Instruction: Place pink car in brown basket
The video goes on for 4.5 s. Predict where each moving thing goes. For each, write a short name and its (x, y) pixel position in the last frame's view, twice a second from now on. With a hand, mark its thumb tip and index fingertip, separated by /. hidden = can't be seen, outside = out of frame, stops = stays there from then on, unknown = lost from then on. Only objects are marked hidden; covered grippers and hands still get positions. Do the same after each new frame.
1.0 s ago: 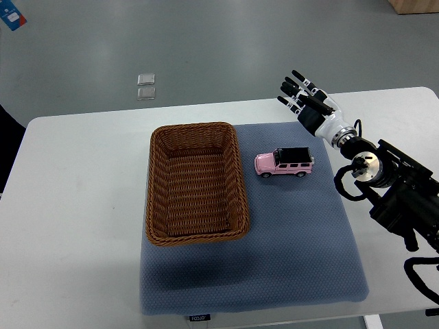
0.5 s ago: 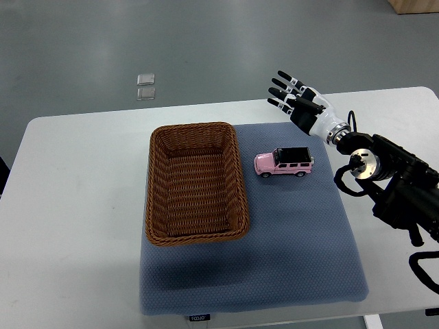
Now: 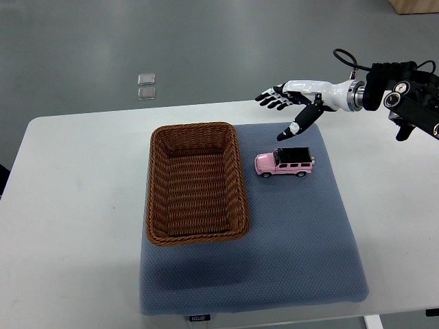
pink toy car: (284, 162) (284, 162) (284, 162) (283, 154) (261, 125) (207, 144) (189, 171) (197, 178) stops
black and white robot hand: (279, 138)/(257, 99) (287, 171)/(261, 135) (290, 176)/(266, 146) (292, 167)/(272, 140) (275, 136)/(252, 110) (221, 154)/(197, 126) (199, 178)/(172, 151) (200, 162)/(171, 128) (229, 114)/(209, 74) (278, 82)/(266, 47)

